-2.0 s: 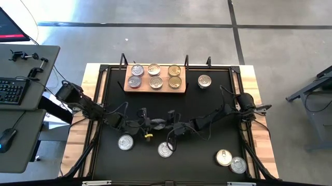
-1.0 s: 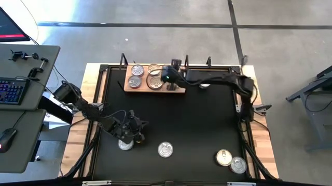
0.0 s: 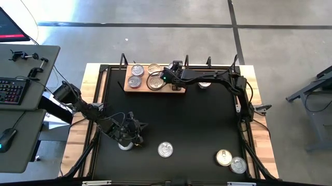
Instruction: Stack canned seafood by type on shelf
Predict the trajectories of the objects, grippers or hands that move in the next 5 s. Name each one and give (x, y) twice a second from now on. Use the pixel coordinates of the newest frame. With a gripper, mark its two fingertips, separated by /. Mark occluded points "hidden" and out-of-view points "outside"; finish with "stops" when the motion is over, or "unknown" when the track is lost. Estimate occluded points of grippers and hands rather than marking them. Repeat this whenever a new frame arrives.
silver can: (126, 143) (126, 143) (126, 143) (126, 143) (126, 143) (126, 143) (135, 138) (137, 135) stops
gold-lidded can: (224, 158) (224, 158) (224, 158) (224, 158) (224, 158) (224, 158) (224, 158) (224, 158) (221, 157) (207, 153) (194, 139)
left gripper: (148, 124)/(143, 131) (148, 125)/(142, 132) (148, 126)/(142, 132) (148, 128)/(145, 137) (146, 134)/(149, 145) (127, 134)/(134, 145) (130, 132)/(135, 140) (147, 127)/(142, 135) (150, 127)/(144, 134) (152, 126)/(146, 134) (159, 125)/(157, 135)
right gripper: (174, 64)/(173, 75) (179, 88)/(178, 99) (185, 112)/(184, 123) (189, 121)/(187, 130) (186, 124)/(184, 132) (185, 124)/(183, 131) (185, 119)/(183, 125) (200, 129)/(200, 138) (216, 151)/(223, 162) (206, 146)/(210, 159) (199, 132)/(199, 145)

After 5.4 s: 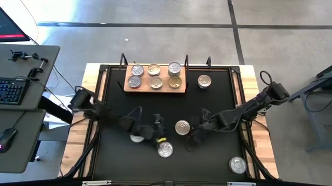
gold-lidded can: (183, 128) (182, 126) (181, 123) (168, 115) (158, 100) (157, 104) (163, 114) (166, 117) (165, 116) (164, 115) (160, 125)
left gripper: (164, 124)/(166, 135) (177, 121)/(176, 133) (179, 118)/(178, 131) (165, 112)/(170, 122) (153, 99)/(162, 107) (151, 80)/(160, 89) (156, 86)/(161, 97) (153, 107)/(156, 119) (154, 112)/(155, 125) (159, 109)/(160, 121) (157, 119)/(160, 131)
right gripper: (193, 121)/(190, 134) (195, 126)/(195, 135) (191, 125)/(195, 134) (190, 127)/(196, 135) (189, 126)/(196, 134) (189, 126)/(196, 134) (189, 126)/(196, 134) (184, 121)/(186, 129) (176, 116)/(175, 123) (169, 112)/(170, 121) (171, 113)/(171, 122)

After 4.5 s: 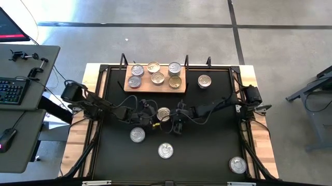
gold-lidded can: (164, 115) (160, 125) (158, 127) (158, 125) (155, 118) (155, 114) (155, 87) (153, 63) stops
left gripper: (159, 109)/(160, 121) (157, 119)/(160, 131) (153, 122)/(158, 134) (153, 121)/(158, 132) (149, 116)/(157, 125) (148, 114)/(158, 121) (148, 87)/(159, 93) (148, 63)/(159, 68) (147, 63)/(157, 69) (148, 63)/(156, 70) (149, 61)/(155, 71)
right gripper: (169, 112)/(170, 121) (171, 113)/(171, 122) (174, 115)/(173, 124) (176, 119)/(174, 127) (176, 119)/(174, 128) (175, 120)/(174, 128) stops

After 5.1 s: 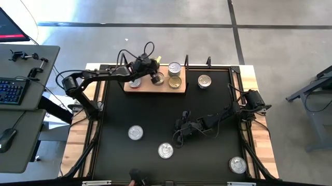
silver can: (135, 133) (135, 133) (135, 133) (135, 133) (135, 133) (135, 133) (145, 127) (150, 123) (150, 122) (152, 123) (155, 122)
left gripper: (149, 61)/(155, 71) (151, 61)/(155, 72) (153, 61)/(157, 72) (148, 79)/(154, 91) (138, 123)/(144, 135) (129, 126)/(134, 138) (139, 122)/(146, 134) (144, 122)/(151, 132) (145, 123)/(152, 129) (146, 121)/(155, 129) (150, 119)/(158, 128)
right gripper: (176, 122)/(174, 130) (176, 122)/(174, 130) (176, 122)/(174, 130) (175, 122)/(173, 129) (174, 120)/(171, 127) (173, 120)/(171, 127) (171, 120)/(169, 127) (170, 119)/(168, 127) (170, 119)/(168, 127) (169, 122)/(168, 130) (166, 125)/(166, 134)

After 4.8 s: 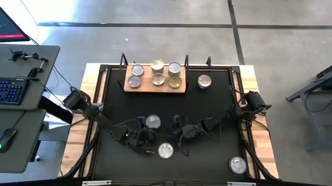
silver can: (153, 122) (159, 120) (163, 122) (164, 121) (169, 105) (174, 81) stops
silver can: (165, 150) (165, 150) (165, 150) (165, 150) (165, 150) (165, 150) (165, 150) (165, 150) (165, 150) (165, 150) (164, 143)
left gripper: (147, 120)/(156, 129) (154, 117)/(161, 127) (158, 118)/(163, 129) (155, 119)/(158, 131) (144, 122)/(145, 134) (142, 127)/(142, 138) (143, 127)/(142, 138) (143, 127)/(142, 138) (147, 128)/(143, 139) (158, 135)/(156, 146) (164, 135)/(165, 147)
right gripper: (168, 126)/(167, 136) (162, 123)/(163, 132) (163, 122)/(165, 130) (164, 119)/(166, 127) (170, 103)/(170, 111) (174, 79)/(173, 88) (175, 78)/(174, 87) (175, 83)/(174, 92) (183, 115)/(181, 125) (200, 143)/(199, 153) (213, 152)/(212, 159)

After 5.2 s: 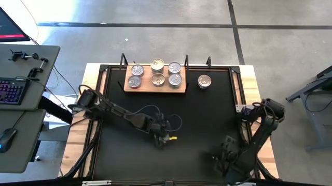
silver can: (162, 135) (148, 119) (146, 117) (147, 120) (149, 122) (149, 122) (148, 120) (144, 114) (140, 103) (136, 72) (137, 66)
left gripper: (162, 129)/(163, 142) (144, 115)/(150, 126) (141, 115)/(147, 125) (143, 118)/(147, 128) (144, 121)/(146, 131) (146, 119)/(152, 127) (145, 116)/(153, 124) (140, 113)/(149, 119) (135, 104)/(145, 108) (131, 71)/(142, 75) (133, 63)/(141, 71)
right gripper: (214, 151)/(212, 158) (192, 127)/(189, 134) (184, 121)/(181, 128) (181, 120)/(178, 126) (177, 119)/(174, 125) stops

